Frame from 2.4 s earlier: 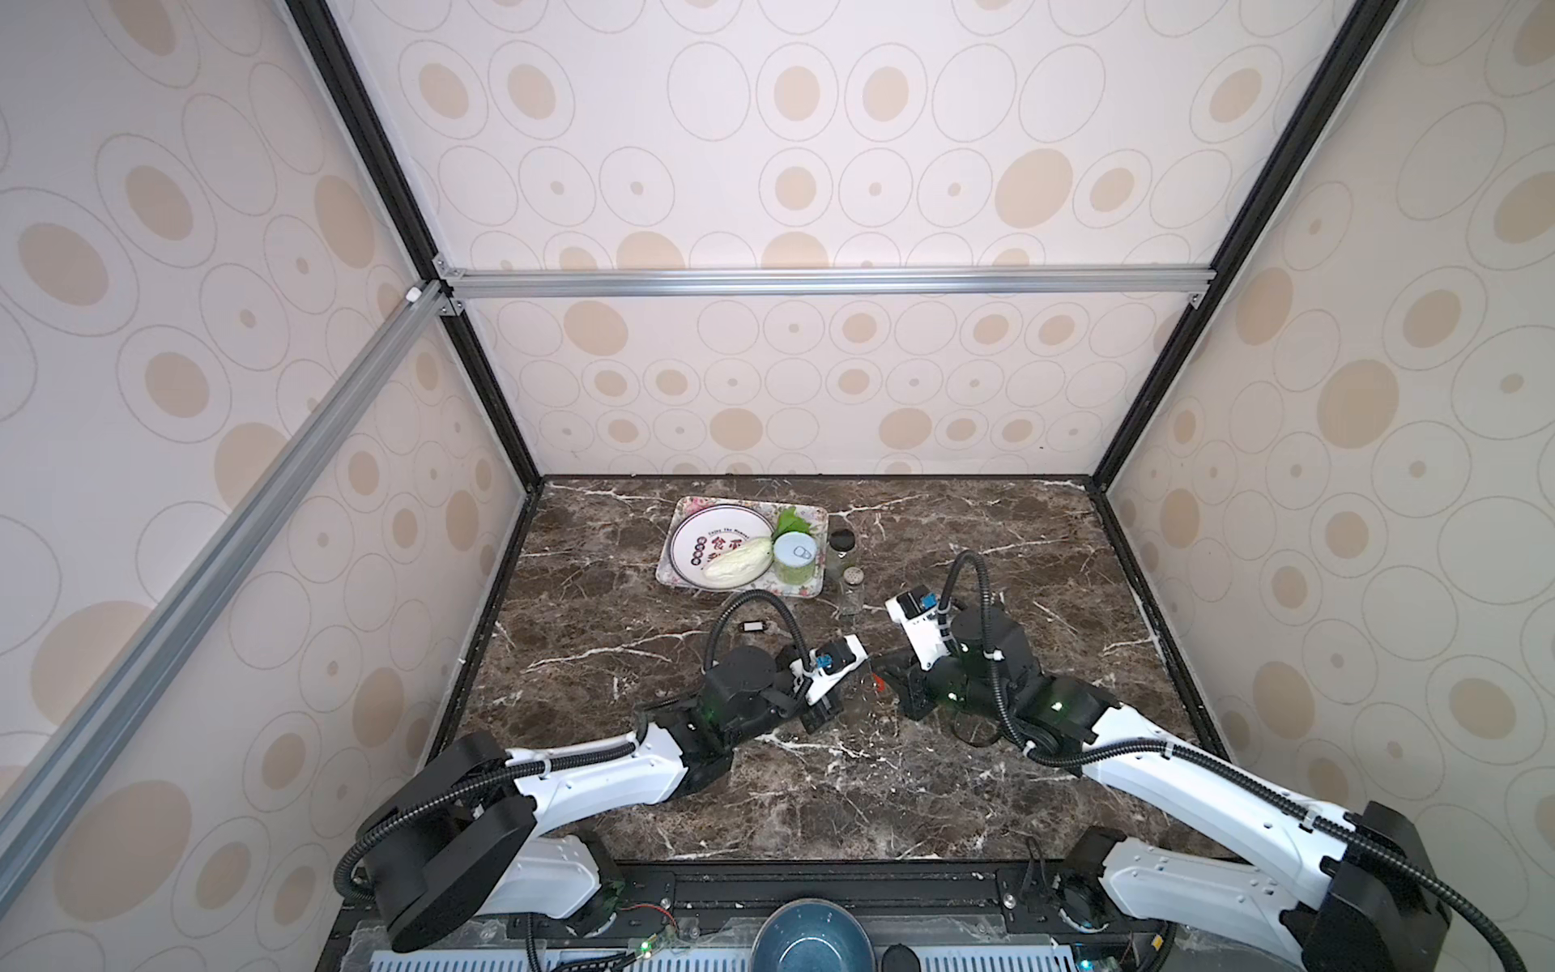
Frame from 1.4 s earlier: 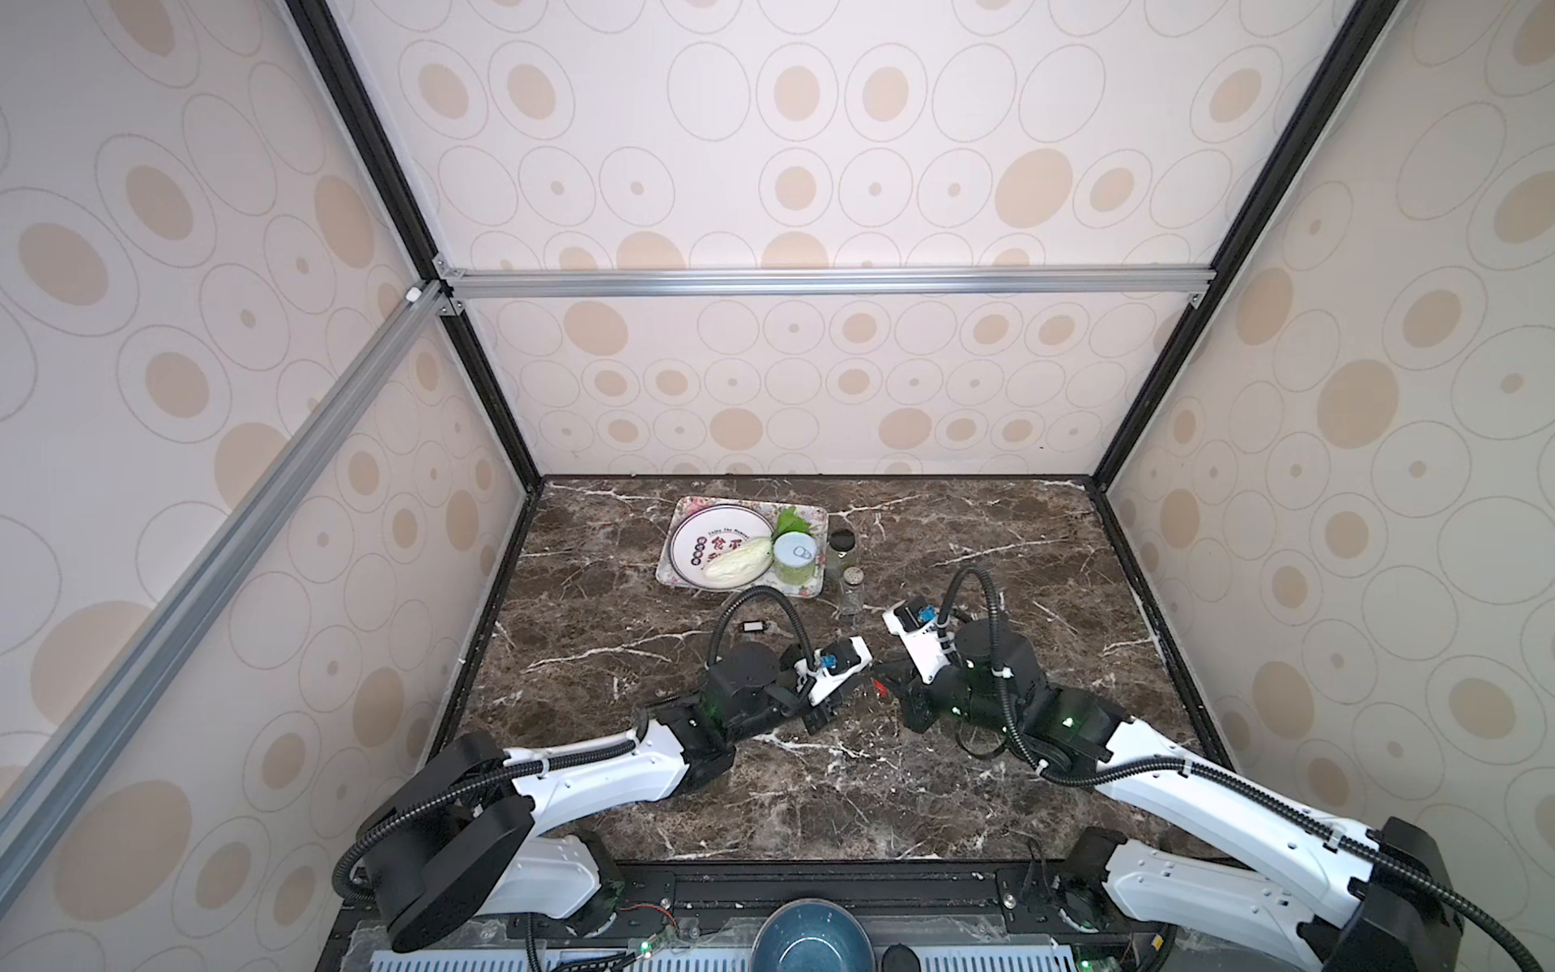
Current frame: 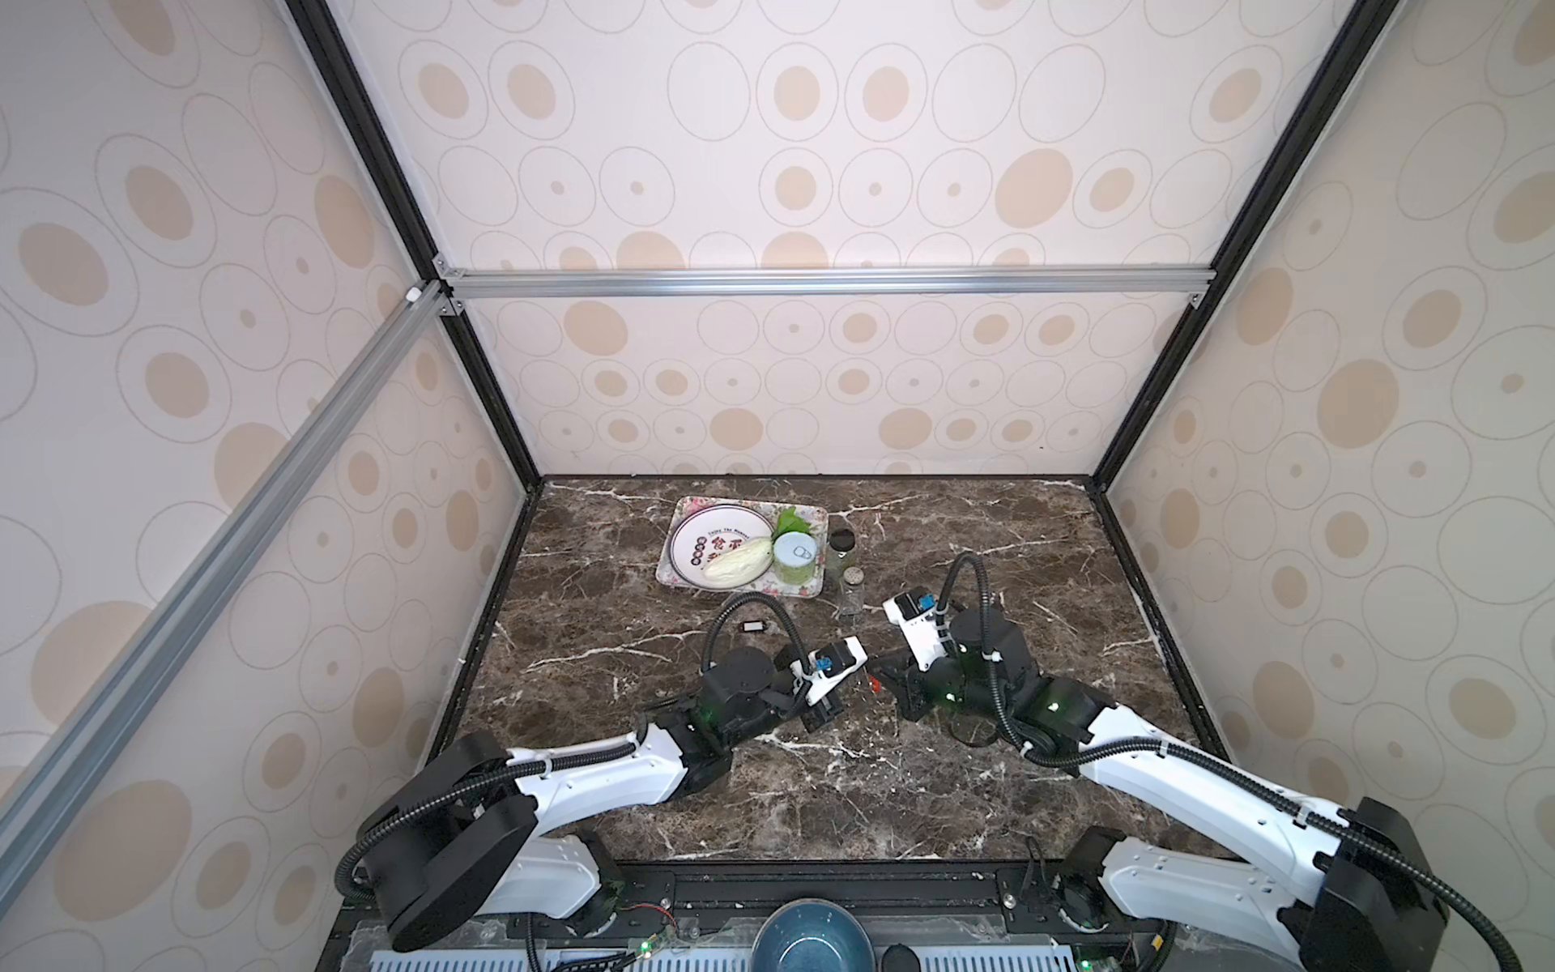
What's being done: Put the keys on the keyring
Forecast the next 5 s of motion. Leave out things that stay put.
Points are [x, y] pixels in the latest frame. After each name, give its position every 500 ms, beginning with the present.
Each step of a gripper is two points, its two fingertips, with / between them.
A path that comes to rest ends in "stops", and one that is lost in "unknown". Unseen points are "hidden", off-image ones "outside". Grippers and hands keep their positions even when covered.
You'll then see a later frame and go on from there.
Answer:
robot's left gripper: [867, 662]/[867, 663] [866, 656]/[871, 665] [863, 649]/[873, 667] [871, 655]/[880, 672] [873, 665]/[875, 670] [874, 667]/[874, 667] [873, 666]/[873, 666] [873, 665]/[873, 665] [870, 643]/[880, 664] [871, 615]/[883, 643] [875, 623]/[884, 652]

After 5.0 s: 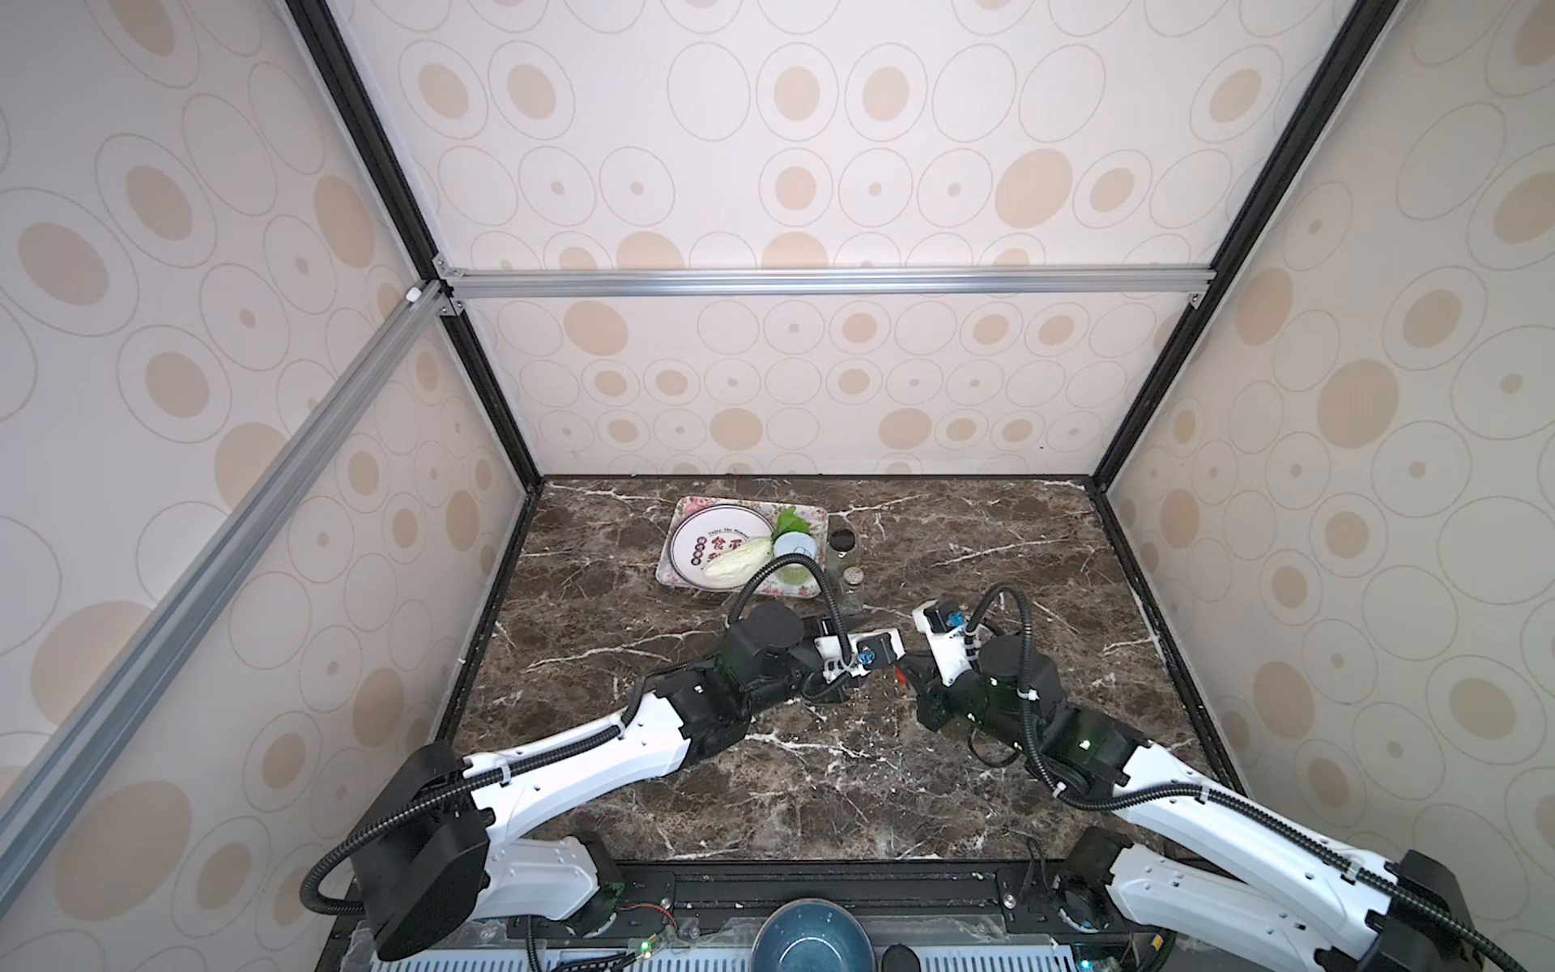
robot's left gripper: [875, 623]/[884, 652] [890, 635]/[896, 661] [894, 639]/[900, 665] [901, 648]/[902, 653] stops
robot's right gripper: [897, 657]/[897, 657] [901, 657]/[901, 656] [901, 657]/[902, 656] [904, 654]/[905, 654] [905, 650]/[906, 650] [903, 656]/[916, 648] [917, 653]/[932, 647] [898, 663]/[918, 652] stops

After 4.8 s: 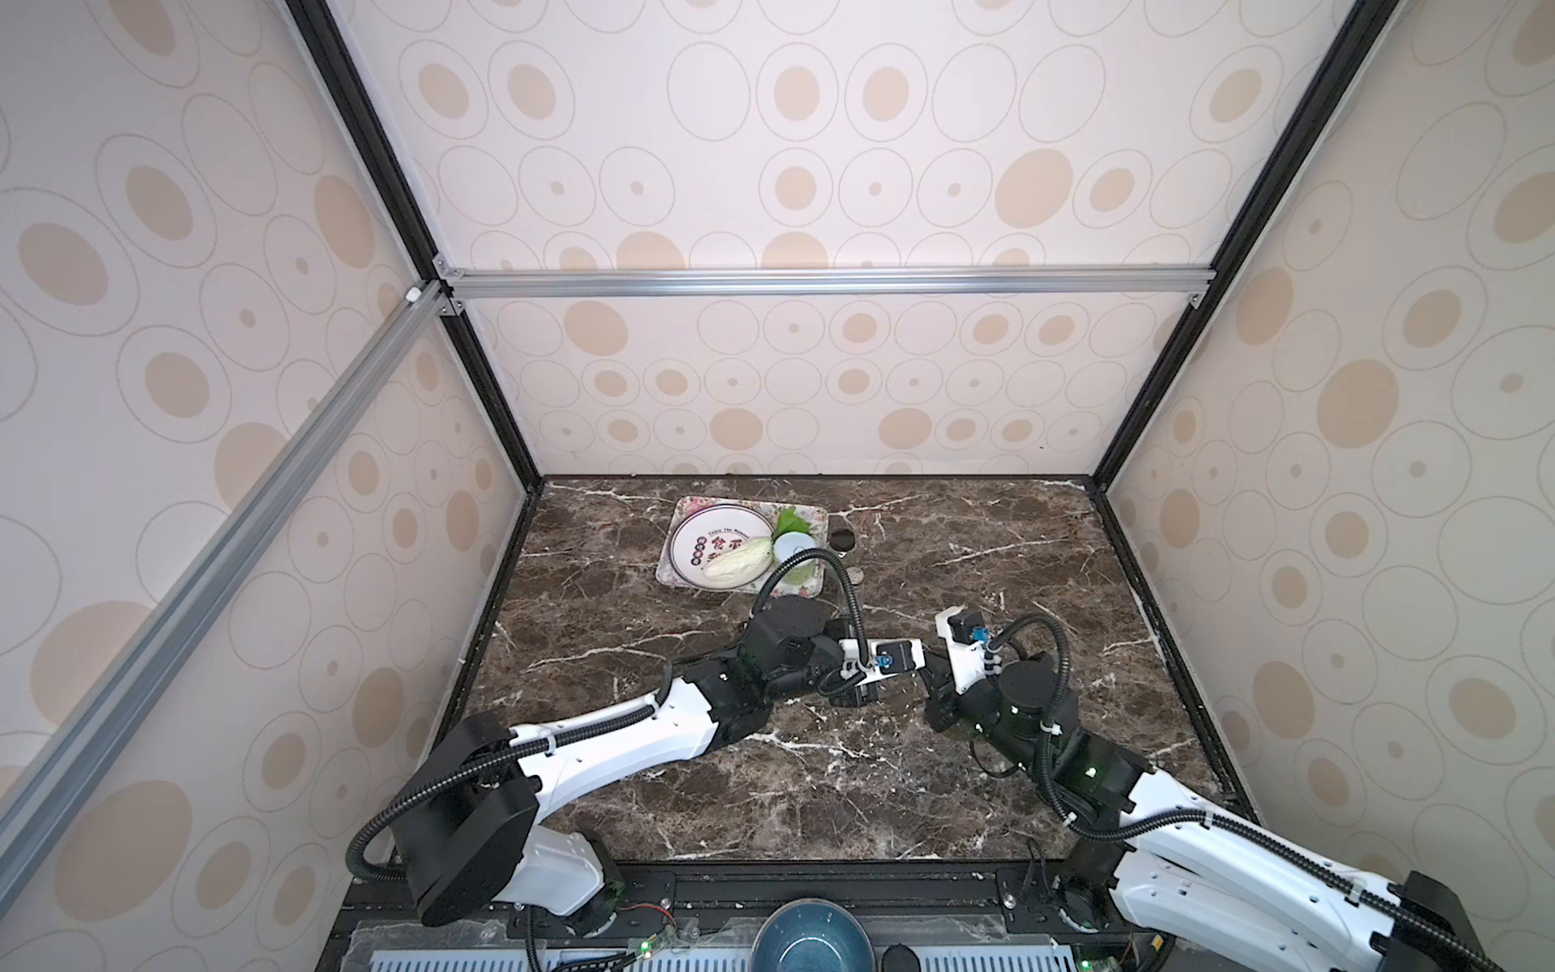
grey metal plate with keyrings: [899, 700] [897, 697] [891, 691] [893, 686] [926, 687] [940, 700] [943, 715] [918, 725] [887, 716] [852, 704] [818, 717]
robot's left gripper: [908, 652]/[908, 652] [901, 642]/[902, 646] [869, 604]/[878, 625] [763, 552]/[789, 571] [716, 543]/[750, 560] [711, 544]/[746, 560] [709, 543]/[744, 559] [707, 543]/[743, 559] stops
robot's right gripper: [910, 649]/[911, 649] [913, 650]/[914, 650] [902, 658]/[903, 658] [887, 637]/[888, 637] [909, 634]/[910, 633] [937, 676]/[937, 675] [958, 659]/[958, 658] [961, 657]/[961, 656] [903, 663]/[903, 662] [821, 672]/[822, 671] [812, 685]/[812, 684]

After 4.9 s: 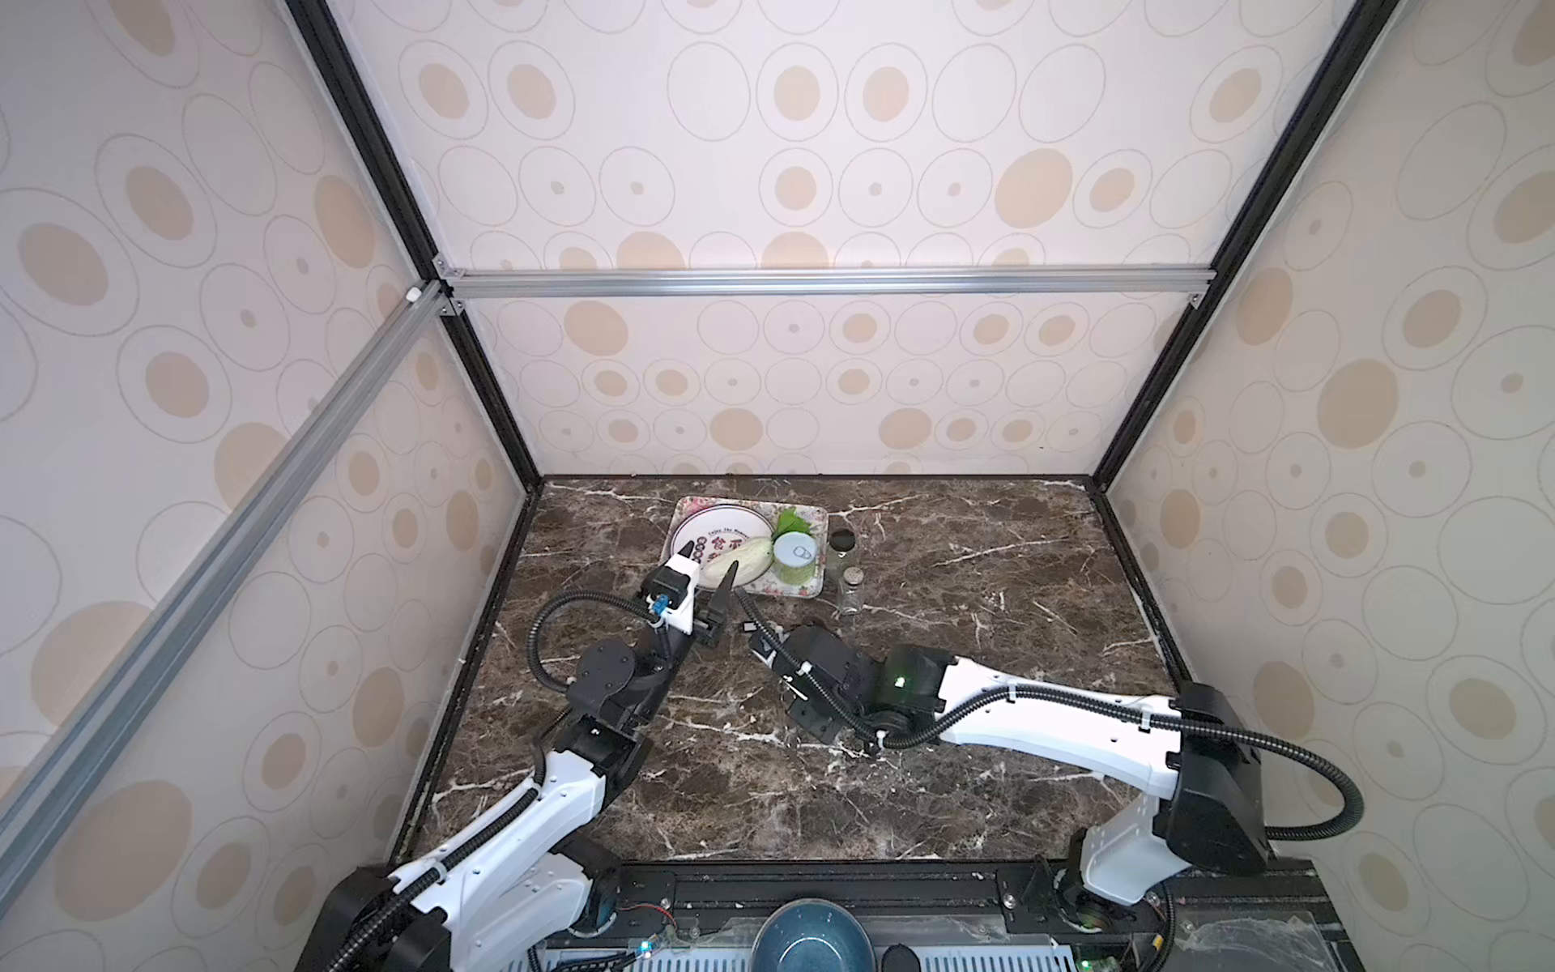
grey metal plate with keyrings: [821, 712] [804, 739] [799, 748] [801, 745] [803, 744] [804, 744] [804, 744] [804, 744] [804, 744] [817, 723] [833, 698]
robot's right gripper: [803, 683]/[803, 683] [865, 713]/[866, 712] [868, 718]/[869, 718] [860, 708]/[864, 705] [872, 692]/[881, 686] [850, 720]/[861, 712] [858, 738]/[869, 731] [856, 737]/[865, 731] [855, 735]/[859, 733] [854, 729]/[854, 729] [846, 683]/[846, 683]

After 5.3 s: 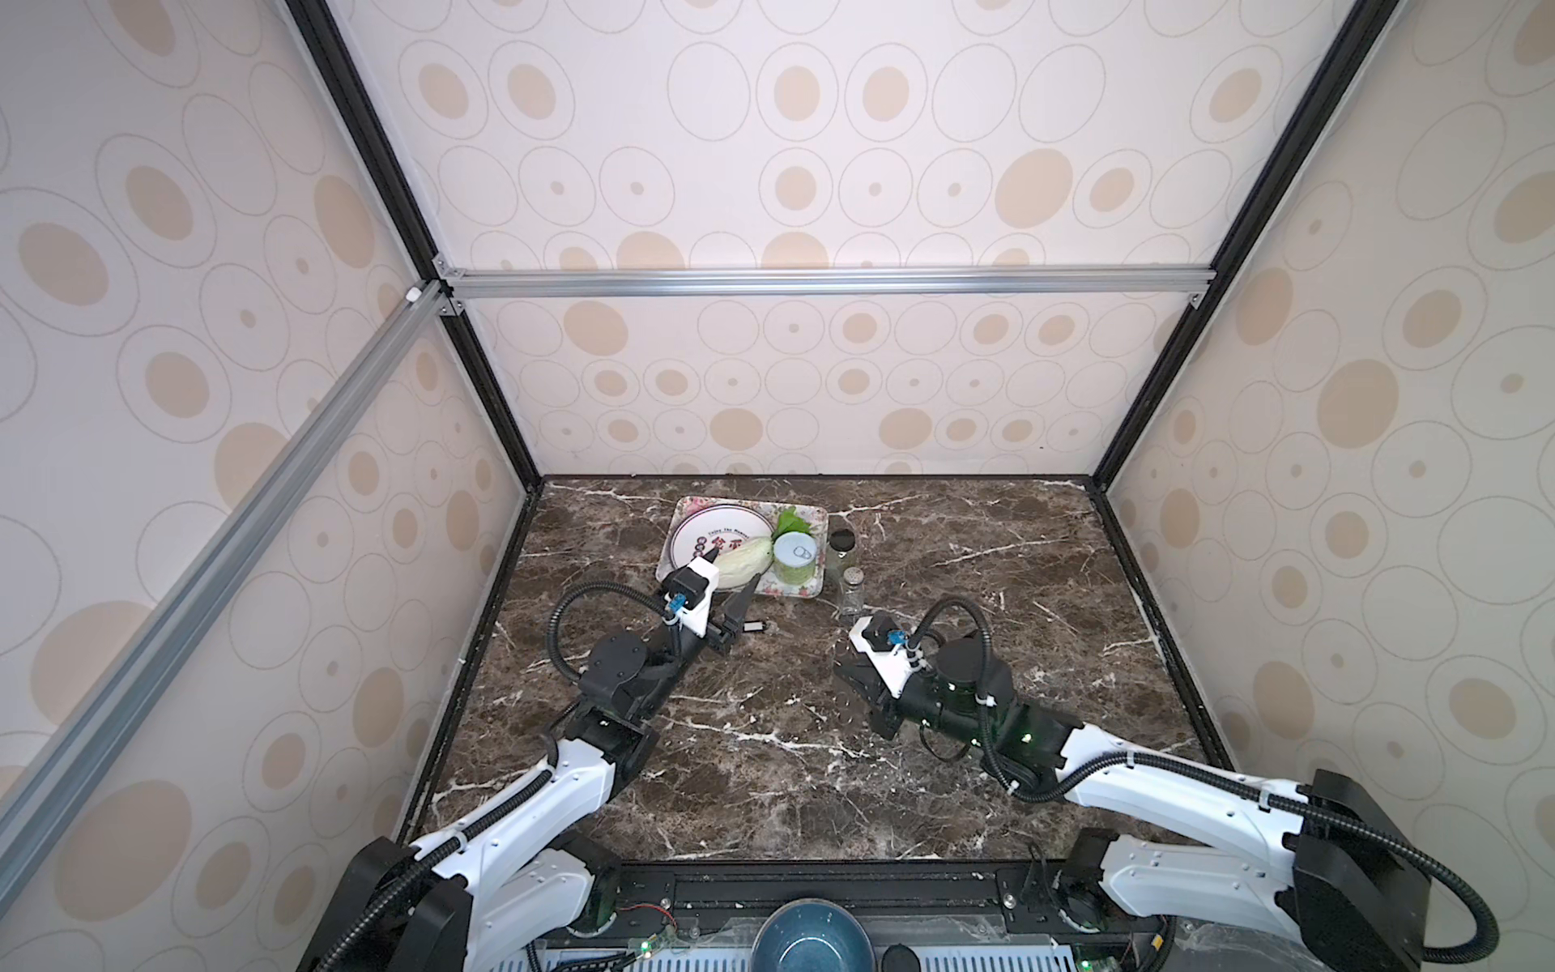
robot's left gripper: [720, 552]/[756, 574] [745, 562]/[774, 590] [778, 592]/[796, 626] [802, 614]/[812, 649] [837, 637]/[840, 665] [837, 643]/[839, 667] [846, 648]/[846, 671] [847, 655]/[847, 678] [849, 662]/[847, 683] [850, 673]/[849, 684] [851, 676]/[850, 688]

